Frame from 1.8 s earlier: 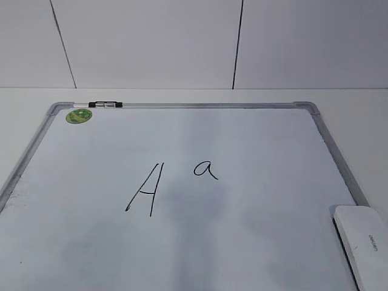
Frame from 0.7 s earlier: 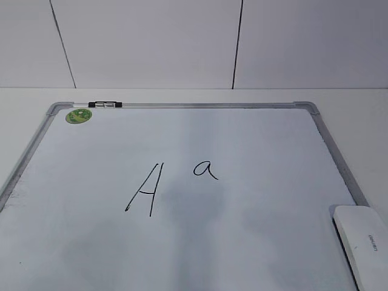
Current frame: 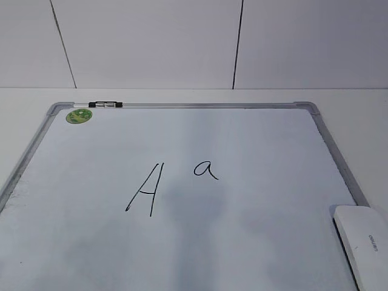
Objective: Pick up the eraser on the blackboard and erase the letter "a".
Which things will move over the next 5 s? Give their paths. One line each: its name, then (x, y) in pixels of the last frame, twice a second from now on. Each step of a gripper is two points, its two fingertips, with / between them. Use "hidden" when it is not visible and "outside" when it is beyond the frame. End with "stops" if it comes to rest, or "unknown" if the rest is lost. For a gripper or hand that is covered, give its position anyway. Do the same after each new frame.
robot's right gripper: outside outside outside outside outside outside outside (375, 253)/outside (376, 244)/outside (358, 257)/outside (354, 247)/outside

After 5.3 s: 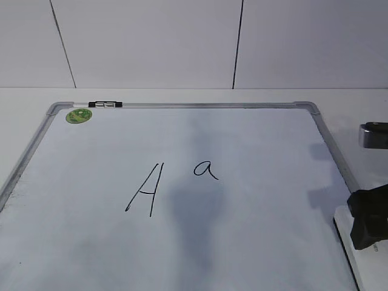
robot's right gripper: (357, 246)/outside (357, 254)/outside (355, 254)/outside (348, 254)/outside (347, 256)/outside (349, 257)/outside (349, 257)/outside (350, 257)/outside stops

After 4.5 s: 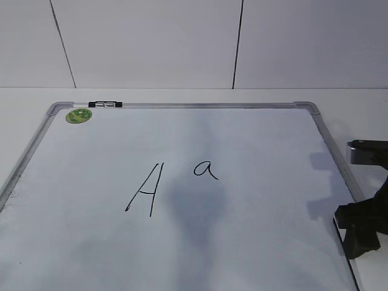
white rectangular eraser: (369, 251) (371, 252) (372, 252) (372, 246) (371, 222) (371, 213) stops
robot's left gripper: outside outside outside outside outside outside outside outside/(9, 158) (6, 178)/(30, 178) stops
robot's right gripper: (351, 257)/outside (352, 258)/outside (355, 257)/outside (356, 255)/outside (356, 224)/outside (356, 215)/outside stops

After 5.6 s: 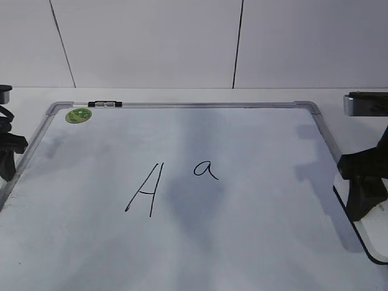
white rectangular eraser: (370, 215) (370, 215) (370, 215) (370, 215) (370, 215) (370, 215) (356, 205) (322, 186) (266, 176) (237, 173) (228, 174)
robot's left gripper: (6, 165)/(29, 166) (5, 171)/(28, 173) (7, 173)/(30, 174) (13, 174)/(27, 174) (21, 175)/(26, 175) (24, 178)/(27, 178) stops
robot's right gripper: (356, 218)/outside (356, 218)/outside (356, 218)/outside (356, 218)/outside (356, 218)/outside (356, 218)/outside (351, 221)/outside (303, 185)/(341, 181) (240, 174)/(273, 165) (220, 175)/(250, 166) (210, 168)/(240, 159)

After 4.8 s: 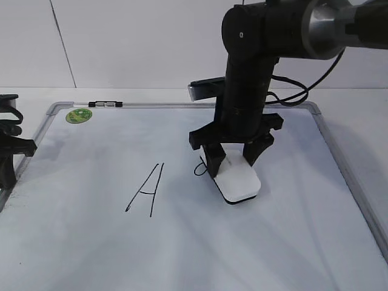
white rectangular eraser: (230, 173) (226, 174) (225, 175) (222, 177) (214, 180) (214, 179) (215, 178) (214, 177) (214, 177) (213, 176) (214, 169)
robot's right gripper: (213, 173)/(243, 165) (209, 173)/(239, 164) (208, 177)/(238, 168) (206, 179)/(235, 170) (195, 186)/(224, 174) (195, 187)/(224, 174) (201, 182)/(230, 172) (203, 179)/(232, 171) (197, 178)/(227, 171) (196, 177)/(226, 169) (197, 169)/(227, 160)

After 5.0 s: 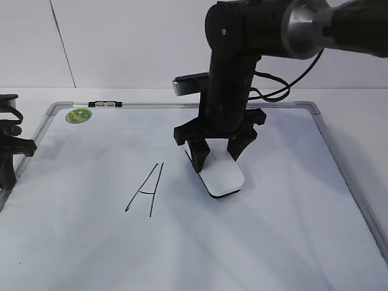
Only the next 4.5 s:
white rectangular eraser: (214, 168) (241, 147) (244, 144) (265, 96) (317, 69) (357, 88) (346, 112) (336, 136) (334, 144) (332, 150)
robot's right gripper: (198, 169)/(227, 160) (224, 148)/(254, 141) (228, 144)/(258, 138) (240, 88)/(274, 84) (298, 67)/(339, 62) (357, 98)/outside (354, 135)/outside (325, 157)/(362, 154) (314, 146)/(348, 145) (314, 153)/(348, 152)

